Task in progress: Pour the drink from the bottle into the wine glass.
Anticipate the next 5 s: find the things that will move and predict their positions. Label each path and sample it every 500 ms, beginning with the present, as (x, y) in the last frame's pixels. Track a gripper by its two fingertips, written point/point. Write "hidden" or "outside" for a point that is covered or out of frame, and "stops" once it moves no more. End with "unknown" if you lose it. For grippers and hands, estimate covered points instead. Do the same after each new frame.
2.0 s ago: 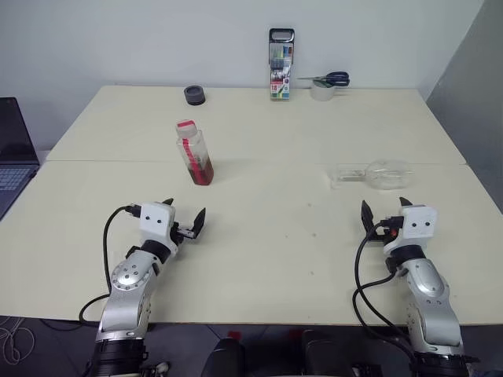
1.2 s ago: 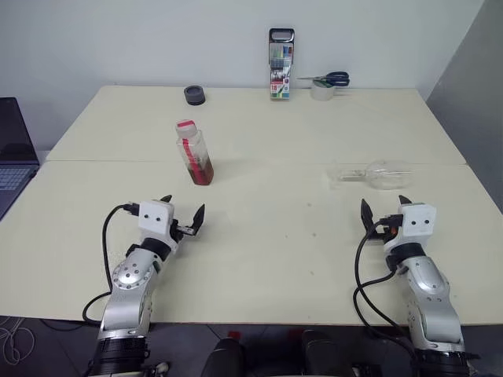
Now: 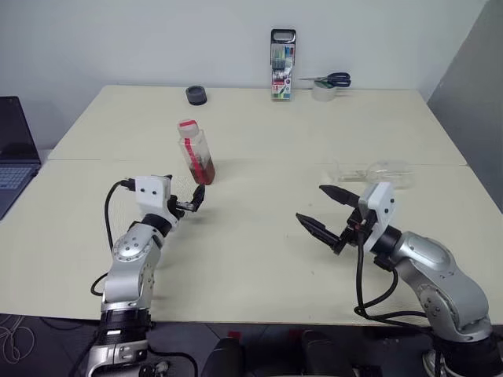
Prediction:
clear bottle with red drink: (196, 156) (196, 156) (196, 156) (196, 156) (196, 156) (215, 165) (247, 182) (278, 192) (282, 197) (284, 199) (289, 199)
bottle cap with red stripe: (187, 127) (187, 127) (187, 127) (187, 127) (187, 127) (208, 137) (244, 154) (280, 166) (284, 173) (287, 175) (291, 174)
left gripper: (171, 175)/(204, 184) (175, 161)/(209, 170) (178, 145)/(212, 152) (179, 139)/(213, 147) (180, 133)/(214, 141) (206, 140)/(233, 149) (250, 158)/(266, 170) (291, 171)/(299, 186) (294, 180)/(302, 195) (297, 182)/(305, 198) (301, 181)/(310, 197)
right gripper: (296, 213)/(319, 186) (293, 216)/(315, 188) (288, 212)/(309, 183) (285, 210)/(306, 180) (283, 208)/(302, 178) (282, 204)/(303, 173) (282, 195)/(306, 165) (270, 181)/(297, 154) (263, 174)/(287, 153) (270, 176)/(281, 160) (276, 183)/(289, 161)

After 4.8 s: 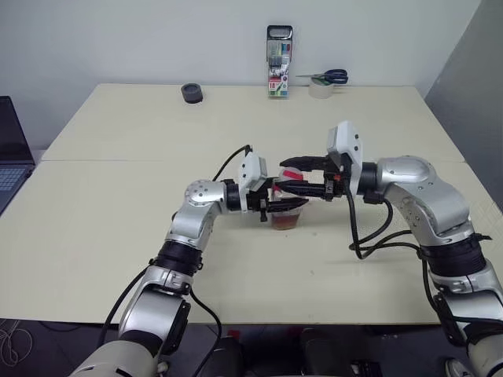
clear bottle with red drink: (288, 201) (290, 195) (293, 192) (290, 192) (290, 196) (285, 191) stops
bottle cap with red stripe: (291, 177) (292, 170) (296, 167) (294, 167) (294, 170) (289, 163) (292, 164) (292, 169) (292, 165) stops
left gripper: (300, 184)/(309, 200) (303, 176)/(310, 192) (306, 173)/(314, 189) (302, 174)/(310, 190) (302, 177)/(310, 192) (299, 170)/(307, 185) (300, 171)/(308, 187) stops
right gripper: (274, 184)/(279, 164) (278, 181)/(305, 156) (276, 159)/(310, 143) (271, 166)/(291, 149) (275, 180)/(285, 156) (268, 166)/(303, 144) (270, 159)/(306, 142) (274, 167)/(293, 152) (278, 181)/(296, 152) (273, 172)/(300, 145) (278, 174)/(307, 148)

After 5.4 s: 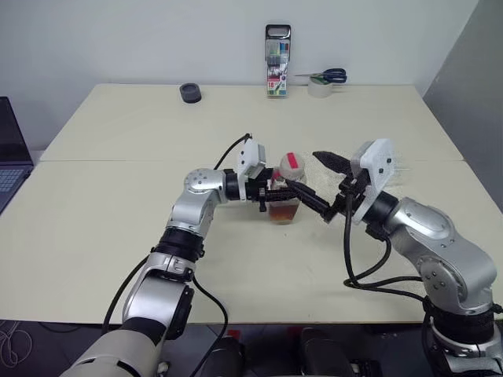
right gripper: (284, 179)/(312, 153) (280, 174)/(308, 146) (278, 167)/(308, 140) (282, 169)/(312, 142) (285, 171)/(314, 144) (287, 172)/(317, 145) (289, 172)/(319, 145) (290, 179)/(317, 149) (289, 190)/(311, 155) (285, 190)/(307, 155) (280, 185)/(302, 153)

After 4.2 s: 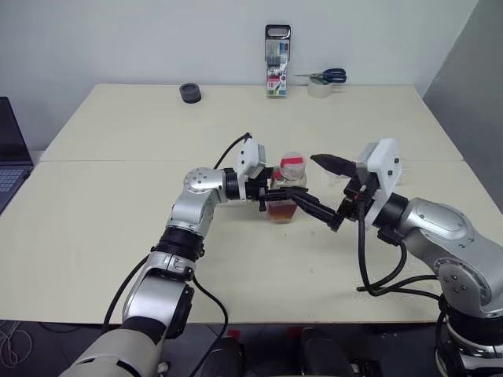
clear bottle with red drink: (286, 192) (288, 193) (290, 194) (292, 195) (292, 195) (277, 192) (253, 175) (198, 152) (167, 158) (156, 166) (158, 169)
bottle cap with red stripe: (293, 164) (294, 165) (296, 166) (297, 167) (298, 167) (358, 194) (367, 233) (367, 233) hidden hidden hidden
left gripper: (299, 173)/(308, 189) (301, 174)/(310, 190) (303, 175)/(311, 192) (304, 176)/(312, 192) (305, 177)/(313, 192) (291, 172)/(299, 187) (261, 154)/(273, 167) (193, 128)/(215, 136) (153, 134)/(178, 139) (138, 143)/(170, 147) (139, 155)/(174, 159)
right gripper: (288, 193)/(310, 157) (283, 188)/(305, 154) (279, 182)/(300, 152) (277, 177)/(295, 152) (281, 173)/(293, 153) (343, 190)/(364, 185) (343, 238)/(376, 227) (337, 217)/(362, 195) (266, 204)/(289, 179) (233, 199)/(255, 172) (230, 204)/(252, 176)

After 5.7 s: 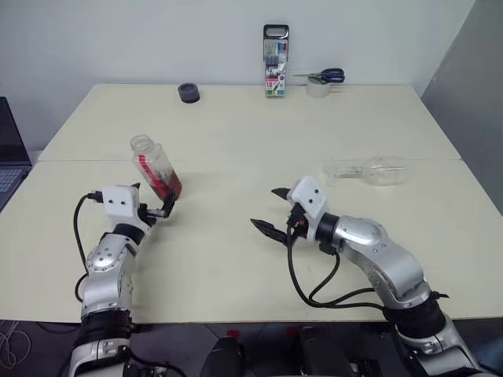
clear wine glass: (373, 175) (373, 175) (367, 172) (361, 167) (360, 166) (351, 161) (323, 159) (293, 164) (264, 169) (257, 169) (254, 169)
left gripper: (139, 183)/(173, 189) (192, 207)/(219, 222) (232, 202)/(246, 229) (254, 202)/(255, 238) (255, 202)/(256, 237) (252, 204)/(254, 239) (237, 212)/(244, 245) (220, 197)/(236, 225) (203, 181)/(228, 206) (197, 180)/(223, 203) (194, 182)/(219, 206)
right gripper: (250, 219)/(271, 191) (285, 202)/(310, 191) (316, 176)/(337, 180) (338, 155)/(354, 166) (343, 152)/(357, 164) (339, 161)/(345, 168) (308, 170)/(317, 172) (281, 176)/(290, 177) (254, 182)/(264, 181) (243, 190)/(263, 180) (243, 194)/(268, 177)

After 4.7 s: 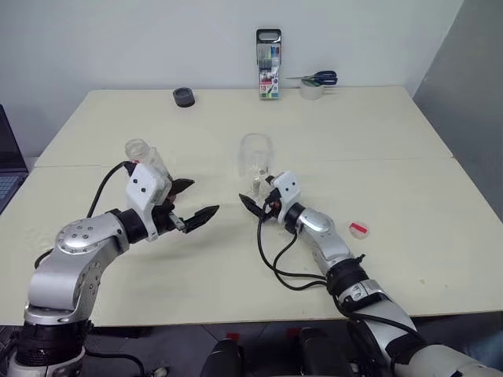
clear bottle with red drink: (153, 172) (153, 172) (153, 172) (156, 171) (159, 170) (162, 169) (162, 169) (162, 169) (162, 168) (174, 154) (200, 133)
clear wine glass: (255, 169) (254, 169) (254, 169) (257, 169) (261, 168) (263, 168) stops
left gripper: (195, 181)/(220, 205) (193, 183)/(219, 207) (189, 174)/(216, 199) (172, 179)/(202, 198) (155, 184)/(187, 196) (141, 190)/(174, 196) (145, 180)/(178, 187) (149, 170)/(182, 178) (153, 165)/(182, 172) (165, 150)/(190, 157) (195, 125)/(217, 138)
right gripper: (239, 194)/(266, 178) (246, 193)/(269, 176) (261, 203)/(282, 185) (260, 216)/(278, 191) (259, 228)/(274, 197) (258, 237)/(271, 203) (253, 232)/(266, 196) (247, 227)/(261, 189) (245, 225)/(258, 186) (248, 215)/(264, 177) (263, 189)/(286, 157)

